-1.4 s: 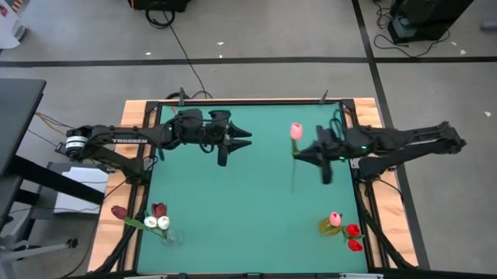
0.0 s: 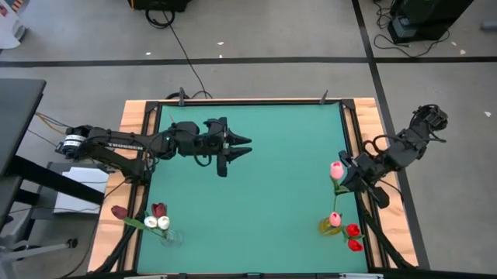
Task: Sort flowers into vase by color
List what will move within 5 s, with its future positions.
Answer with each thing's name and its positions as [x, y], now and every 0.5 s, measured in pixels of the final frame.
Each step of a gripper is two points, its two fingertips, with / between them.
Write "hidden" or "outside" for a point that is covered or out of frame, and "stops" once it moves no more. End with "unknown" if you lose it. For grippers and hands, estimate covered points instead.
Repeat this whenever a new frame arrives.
pink tulip: [336, 182] [338, 195] [336, 213] [333, 222] stops
robot's left gripper: [251, 141]/[252, 149] [251, 143]/[252, 151] [251, 142]/[252, 149] [244, 141]/[245, 148] [237, 128]/[237, 129] [218, 133]/[218, 133] [207, 144]/[207, 144] [197, 147]/[197, 147] [195, 149]/[195, 149] stops
robot's right gripper: [335, 194]/[335, 194] [337, 207]/[337, 206] [361, 225]/[351, 218] [350, 194]/[340, 185] [306, 154]/[304, 146] [311, 135]/[311, 135] [317, 145]/[317, 145] [312, 149]/[312, 149] [313, 153]/[313, 153] stops

